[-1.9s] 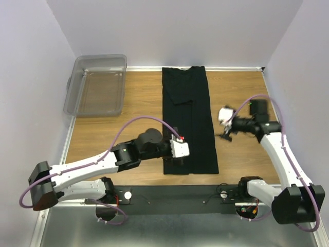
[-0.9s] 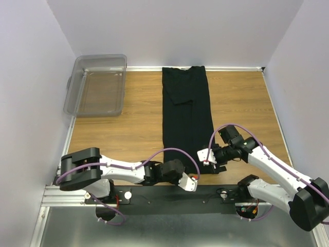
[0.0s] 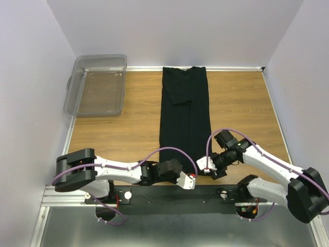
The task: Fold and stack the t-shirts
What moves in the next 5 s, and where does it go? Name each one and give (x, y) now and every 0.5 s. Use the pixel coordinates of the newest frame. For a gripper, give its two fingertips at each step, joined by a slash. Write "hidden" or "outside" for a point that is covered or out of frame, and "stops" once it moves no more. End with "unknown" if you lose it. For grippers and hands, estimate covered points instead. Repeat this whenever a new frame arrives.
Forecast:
black t-shirt: (185, 121) (185, 121) (185, 113) (185, 103) (185, 101) stops
robot's left gripper: (177, 169)/(177, 169) (177, 169)/(177, 169) (177, 162)/(177, 162) (180, 107)/(180, 107) (177, 100)/(177, 100) (176, 94)/(176, 94) (177, 91)/(177, 91) (163, 69)/(171, 82) (179, 114)/(179, 128) (169, 123)/(168, 133) (169, 122)/(169, 122)
robot's right gripper: (211, 177)/(205, 166) (205, 174)/(203, 170) (202, 158)/(202, 158) (204, 116)/(204, 116) (203, 103)/(203, 103) (202, 97)/(202, 97) (203, 96)/(203, 96) (201, 89)/(212, 83) (197, 132)/(197, 118) (202, 134)/(203, 122) (202, 128)/(202, 128)

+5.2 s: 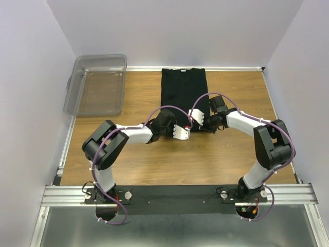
black t-shirt: (185, 100) (181, 136) (175, 131) (171, 127) (170, 126) (166, 123) (163, 118) (159, 117) (156, 115) (153, 113) (150, 113)
robot's left gripper: (170, 126)/(170, 126) (188, 169)/(188, 169) (181, 154)/(181, 154) (172, 139)/(172, 139) (176, 142)/(176, 142) (170, 134)/(170, 134) (152, 121)/(152, 121) (144, 117)/(144, 117) (136, 117)/(136, 117) (132, 115)/(132, 115) (122, 114)/(132, 116)
robot's right gripper: (204, 130)/(204, 130) (215, 148)/(215, 148) (201, 119)/(201, 119) (191, 111)/(191, 111) (206, 119)/(206, 119) (180, 102)/(180, 102) (169, 93)/(169, 93) (159, 90)/(159, 90) (155, 91)/(155, 91) (153, 90)/(153, 90) (152, 87)/(158, 82)

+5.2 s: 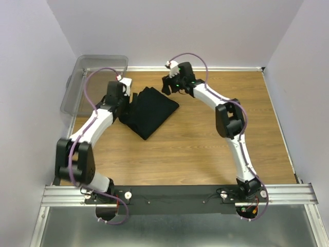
black t-shirt: (149, 112) (149, 112) (152, 113) (177, 114) (188, 116) (191, 116) (192, 116) (192, 116) (192, 118) stops
robot's left gripper: (118, 105)/(133, 108) (109, 99)/(127, 102) (117, 105)/(133, 109) (135, 119)/(148, 121) (170, 119)/(172, 119) (162, 107)/(163, 107) (160, 91)/(168, 92) (182, 129)/(183, 130) (174, 135)/(174, 135) (154, 110)/(165, 114) (123, 112)/(138, 117)
robot's right gripper: (162, 91)/(170, 87) (170, 103)/(177, 102) (176, 107)/(177, 108) (204, 113)/(204, 113) (216, 121)/(216, 121) (220, 121)/(220, 121) (219, 120)/(223, 120) (221, 114)/(226, 113) (221, 117)/(226, 115) (218, 109)/(225, 108) (203, 110)/(206, 110)

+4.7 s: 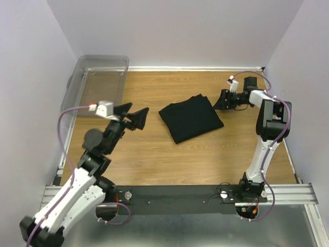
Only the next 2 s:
black t-shirt: (191, 118) (190, 119) (220, 108) (238, 103) (242, 102)
robot's left gripper: (133, 103)/(148, 107) (124, 116)/(139, 120) (128, 117)/(142, 122) (129, 117)/(144, 121) (104, 100)/(120, 98)
robot's right gripper: (212, 108)/(219, 109) (207, 111)/(207, 111) (251, 100)/(257, 100) (254, 95)/(266, 93) (259, 98)/(277, 101)

